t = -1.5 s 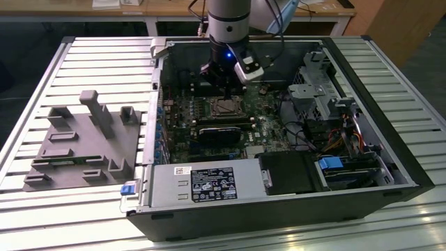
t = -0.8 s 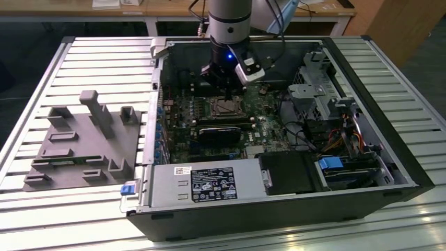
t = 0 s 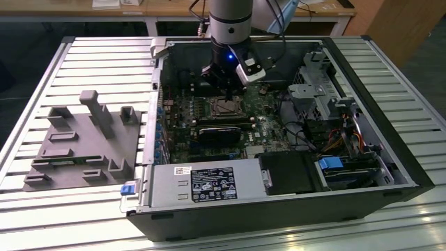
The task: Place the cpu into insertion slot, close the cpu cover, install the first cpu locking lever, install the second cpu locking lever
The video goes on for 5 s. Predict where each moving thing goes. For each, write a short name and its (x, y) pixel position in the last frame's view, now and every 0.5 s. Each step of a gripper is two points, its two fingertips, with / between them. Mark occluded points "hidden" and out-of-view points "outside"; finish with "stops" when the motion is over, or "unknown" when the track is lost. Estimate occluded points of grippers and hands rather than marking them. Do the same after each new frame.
gripper: (229, 101)/(229, 101) (229, 102)/(229, 102) (229, 103)/(229, 103) (230, 105)/(230, 105) (230, 107)/(230, 107) (230, 109)/(230, 109) (229, 110)/(229, 110) (227, 110)/(227, 110) (226, 110)/(226, 110) (223, 111)/(223, 111) (223, 110)/(222, 110)

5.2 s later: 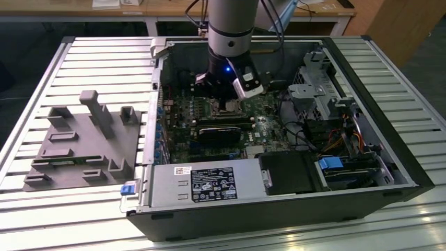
gripper: (223, 110)/(222, 110) (223, 111)/(223, 111) (223, 113)/(223, 113) (223, 113)/(223, 113) (223, 115)/(222, 115) (222, 115)/(222, 115) (220, 115)/(220, 115) (219, 115)/(219, 115) (219, 116)/(218, 116) (217, 117)/(217, 117) (214, 118)/(214, 118)

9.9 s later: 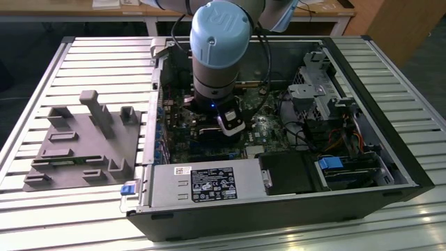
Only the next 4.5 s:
gripper: (211, 120)/(211, 120) (211, 118)/(211, 118) (211, 116)/(211, 116) (211, 114)/(211, 114) (213, 114)/(213, 114) (218, 114)/(217, 114) (223, 114)/(223, 114) stops

